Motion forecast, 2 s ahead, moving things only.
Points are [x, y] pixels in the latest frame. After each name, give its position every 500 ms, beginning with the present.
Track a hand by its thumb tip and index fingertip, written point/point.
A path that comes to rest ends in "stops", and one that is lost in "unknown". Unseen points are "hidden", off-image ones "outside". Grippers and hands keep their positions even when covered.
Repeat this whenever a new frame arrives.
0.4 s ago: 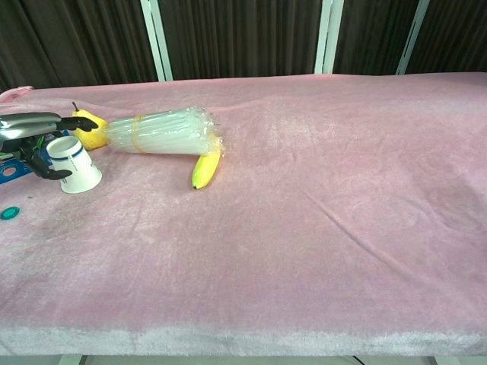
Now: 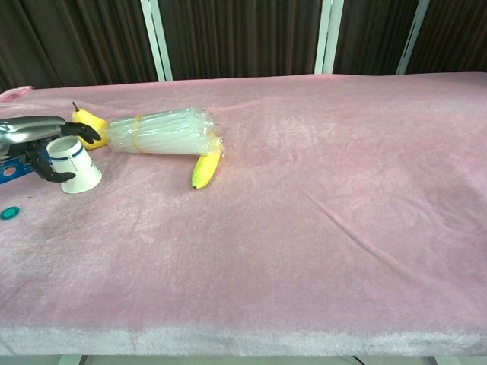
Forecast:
white paper cup: [75, 165] [70, 163] [21, 166] [6, 188] [3, 199]
five-fingered robot hand: [75, 175]/[100, 138] [78, 162]/[85, 151] [26, 164]/[36, 153] [7, 183]/[18, 172] [0, 190]/[20, 157]

